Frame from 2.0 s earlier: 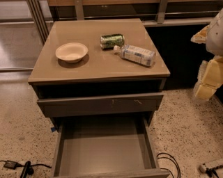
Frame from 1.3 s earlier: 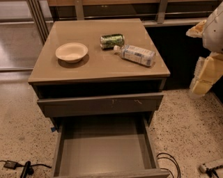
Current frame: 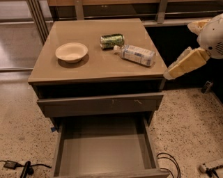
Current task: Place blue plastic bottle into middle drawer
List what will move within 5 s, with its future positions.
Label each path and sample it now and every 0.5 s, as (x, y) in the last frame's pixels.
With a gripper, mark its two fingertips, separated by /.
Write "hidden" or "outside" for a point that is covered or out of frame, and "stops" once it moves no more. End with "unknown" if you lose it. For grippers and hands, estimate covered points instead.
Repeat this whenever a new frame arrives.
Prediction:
robot gripper with yellow fingers: (166, 76)/(188, 25) (155, 73)/(173, 25) (146, 70)/(157, 26) (141, 70)/(152, 31) (136, 70)/(147, 37) (132, 70)/(144, 40) (132, 70)/(143, 41) (133, 64)/(140, 46) (133, 63)/(139, 48) stops

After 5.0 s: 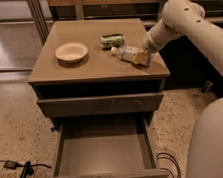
clear plastic bottle with blue label: (133, 55) (142, 55) (151, 55) (155, 59) (149, 73) (139, 92) (123, 122) (115, 135) (110, 136) (109, 136) (109, 137)
robot gripper with yellow fingers: (133, 63)/(138, 48) (142, 64)/(147, 46) (152, 65)/(156, 44) (156, 71)/(160, 48) (150, 84)/(155, 62) (141, 103)/(145, 82) (126, 134)/(129, 114) (119, 146)/(121, 127) (114, 146)/(116, 128) (113, 147)/(115, 129) (112, 147)/(114, 130)

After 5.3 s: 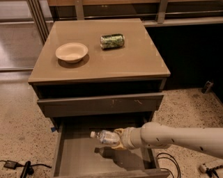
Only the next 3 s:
clear plastic bottle with blue label: (108, 138) (108, 140) (108, 142) (107, 144) (107, 144) (107, 144) (107, 146)
robot gripper with yellow fingers: (111, 147)/(114, 131) (111, 149)/(113, 133) (110, 151)/(113, 136) (109, 152)/(112, 137) (109, 152)/(112, 137) (109, 155)/(113, 135) (111, 164)/(117, 129)

